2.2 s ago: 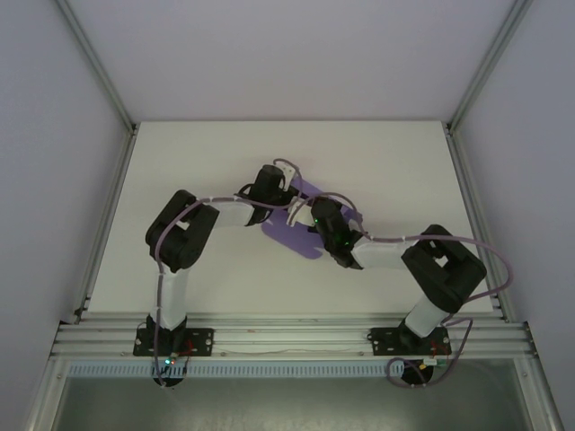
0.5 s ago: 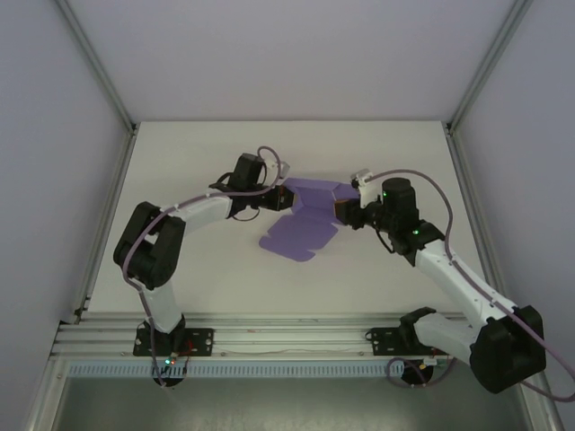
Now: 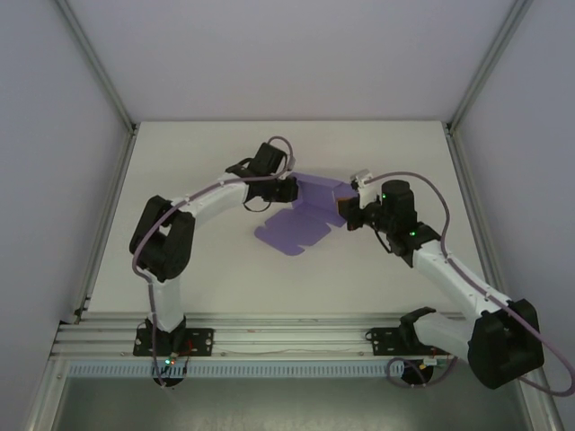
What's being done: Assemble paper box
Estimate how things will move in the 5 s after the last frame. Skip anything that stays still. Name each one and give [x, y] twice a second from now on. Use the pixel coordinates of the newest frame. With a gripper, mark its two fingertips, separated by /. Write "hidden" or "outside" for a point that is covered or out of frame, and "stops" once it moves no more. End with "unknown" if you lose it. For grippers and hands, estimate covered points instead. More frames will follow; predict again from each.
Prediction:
robot's left gripper: [295, 194]/[297, 194] [293, 200]/[294, 200] [275, 190]/[276, 191] [275, 190]/[276, 190] [276, 191]/[278, 191] [283, 184]/[285, 184] [286, 179]/[288, 179] [284, 188]/[285, 188] stops
robot's right gripper: [333, 201]/[333, 200] [333, 205]/[334, 205] [340, 198]/[366, 182] [342, 187]/[371, 176] [323, 204]/[350, 189] [318, 179]/[349, 176] [325, 174]/[356, 181] [370, 197]/[403, 205] [355, 203]/[387, 207] [340, 196]/[368, 196] [322, 191]/[347, 191]

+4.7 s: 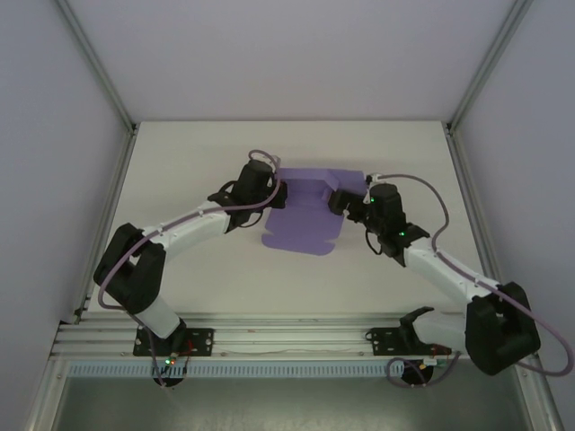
purple paper box: [306, 207] [306, 201] [311, 203] [308, 212] [306, 221] [304, 226] [303, 226] [304, 225] [304, 225] [306, 223] [309, 217]
robot's left gripper: [287, 189]/[289, 189] [282, 188]/[283, 188] [288, 189]/[289, 189] [289, 203]/[290, 203] [289, 205]/[290, 205] [286, 207]/[288, 207] [288, 206]/[289, 207] [288, 206]/[290, 206] [288, 205]/[290, 206] [289, 204]/[290, 204] [291, 201]/[293, 201]
robot's right gripper: [329, 199]/[356, 197] [320, 189]/[345, 191] [333, 188]/[365, 186] [350, 205]/[374, 191] [346, 208]/[354, 202] [344, 210]/[347, 207] [341, 211]/[346, 207] [344, 210]/[349, 206] [346, 215]/[351, 210] [347, 213]/[349, 211] [351, 199]/[351, 199]

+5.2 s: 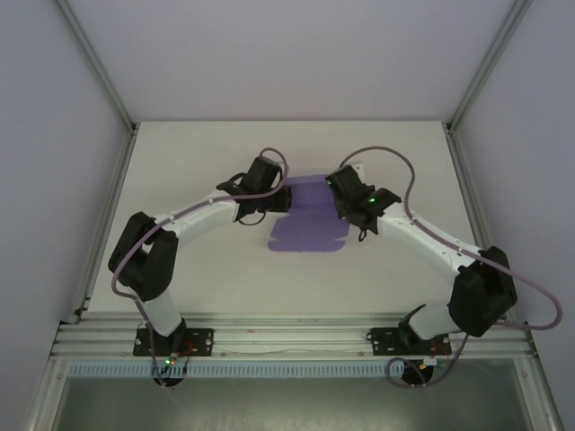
purple paper box: [310, 214] [308, 214] [307, 215] [303, 217] [300, 219] [306, 215] [310, 209] [316, 203] [320, 200] stops
robot's left gripper: [291, 201]/[293, 201] [290, 198]/[292, 198] [287, 201]/[289, 201] [286, 201]/[288, 201] [286, 200]/[287, 201] [286, 198]/[287, 198] [287, 199]/[289, 199] [288, 187]/[290, 188] [291, 188]/[293, 187] [295, 196]/[296, 197] [292, 197]/[294, 197]
robot's right gripper: [349, 196]/[349, 196] [343, 198]/[344, 197] [354, 201]/[382, 195] [363, 195]/[390, 192] [321, 212]/[335, 204] [317, 203]/[330, 194] [324, 188]/[330, 184] [334, 172]/[335, 172] [342, 174]/[343, 174] [336, 176]/[344, 175] [332, 179]/[344, 174]

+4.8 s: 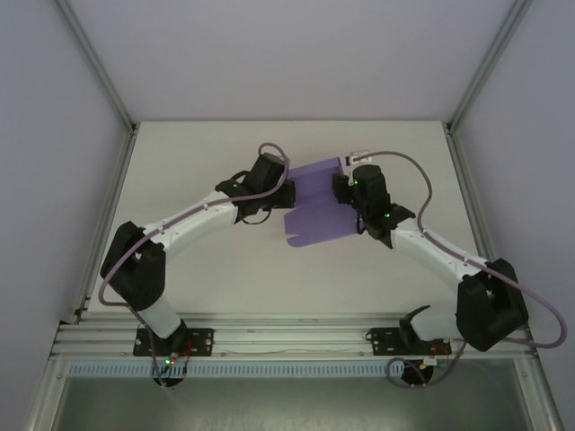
purple paper box: [321, 204] [323, 206] [327, 203] [329, 198] [325, 198] [322, 201] [308, 207] [285, 234] [280, 244] [280, 245] [282, 239]
robot's left gripper: [293, 194]/[295, 194] [293, 197]/[294, 197] [299, 192]/[301, 192] [307, 184]/[308, 184] [303, 179]/[305, 179] [296, 188]/[298, 188] [284, 187]/[285, 186] [274, 216]/[275, 218] [273, 222]/[274, 224] [268, 224]/[269, 226] [268, 216]/[273, 228]
robot's right gripper: [334, 175]/[345, 171] [332, 182]/[341, 178] [348, 175]/[348, 175] [359, 173]/[360, 173] [354, 173]/[354, 173] [341, 174]/[355, 174] [329, 181]/[361, 169] [373, 188]/[410, 189] [376, 197]/[413, 198] [381, 198]/[418, 201] [381, 200]/[419, 202]

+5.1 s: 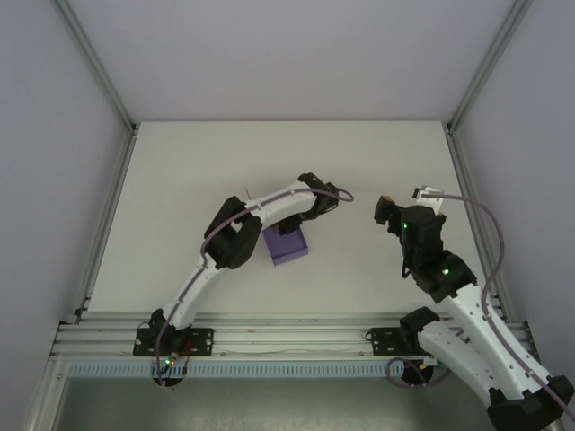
purple paper box: [283, 237] [283, 233] [283, 233] [285, 228] [290, 232] [299, 235] [308, 238] [310, 239] [310, 239] [311, 235] [293, 234]
robot's left gripper: [269, 211]/[276, 226] [273, 192]/[292, 219] [271, 189]/[289, 208] [275, 205]/[283, 213] [279, 208]/[283, 213] [315, 219]/[316, 226] [321, 194]/[322, 221] [295, 158]/[322, 184] [266, 214]/[300, 221] [298, 223]/[300, 223] [293, 214]/[293, 215]
robot's right gripper: [382, 200]/[419, 203] [375, 204]/[411, 204] [356, 213]/[390, 207] [354, 214]/[387, 208] [353, 215]/[386, 209] [360, 213]/[395, 209] [375, 217]/[410, 216] [375, 216]/[411, 215] [367, 214]/[402, 212] [366, 214]/[401, 212] [362, 218]/[387, 215]

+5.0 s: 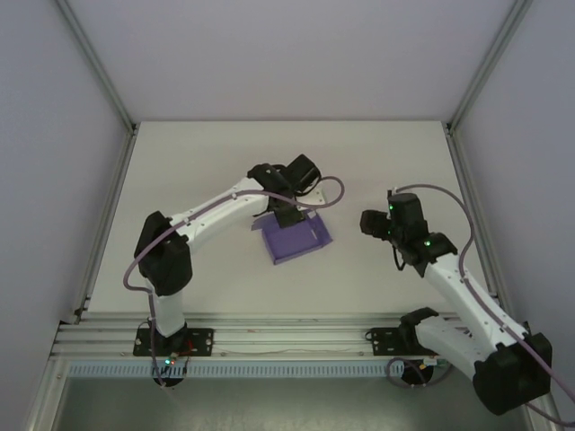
purple paper box: [293, 234] [293, 223] [294, 225] [295, 222] [297, 218] [289, 218] [285, 219] [281, 219] [280, 219] [280, 216] [279, 214]
robot's left gripper: [293, 214]/[293, 215] [294, 205]/[294, 206] [289, 187]/[300, 217] [229, 217]/[262, 223] [264, 233]/[281, 227] [275, 232]/[288, 228] [282, 238]/[294, 234] [286, 233]/[298, 229] [235, 226]/[253, 222] [253, 233]/[261, 233] [259, 231]/[260, 231]
robot's right gripper: [362, 218]/[387, 215] [343, 221]/[360, 223] [329, 215]/[342, 219] [328, 218]/[339, 222] [319, 223]/[327, 226] [313, 227]/[321, 229] [306, 221]/[313, 225] [303, 223]/[312, 226] [337, 209]/[364, 215] [347, 217]/[375, 224] [345, 220]/[373, 226]

